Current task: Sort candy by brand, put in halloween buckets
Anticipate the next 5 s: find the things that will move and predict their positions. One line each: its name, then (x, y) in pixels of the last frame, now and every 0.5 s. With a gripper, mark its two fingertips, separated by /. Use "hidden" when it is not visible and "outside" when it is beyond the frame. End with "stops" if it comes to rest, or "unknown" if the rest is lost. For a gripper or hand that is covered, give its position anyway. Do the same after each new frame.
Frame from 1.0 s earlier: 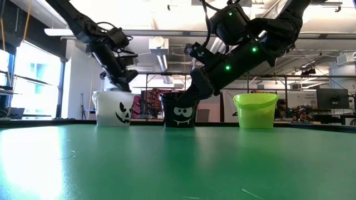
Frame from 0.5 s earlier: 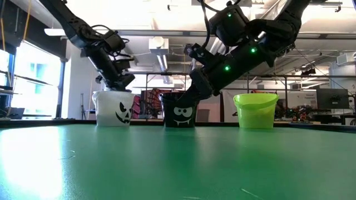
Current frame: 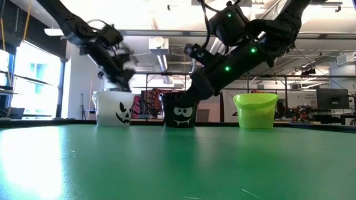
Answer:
robot's left gripper: (129, 90)/(130, 90) (138, 62)/(138, 62) (135, 56)/(135, 56) (135, 50)/(135, 50) (136, 46)/(136, 46) (115, 47)/(115, 47) (98, 47)/(98, 47) (96, 48)/(96, 48) (97, 51)/(97, 51) (97, 57)/(97, 57) (97, 57)/(97, 57)
robot's right gripper: (179, 102)/(179, 102) (179, 88)/(179, 88) (208, 77)/(208, 77) (242, 72)/(242, 72) (257, 74)/(257, 74) (263, 73)/(263, 73) (271, 62)/(271, 62) (270, 63)/(270, 63) stops

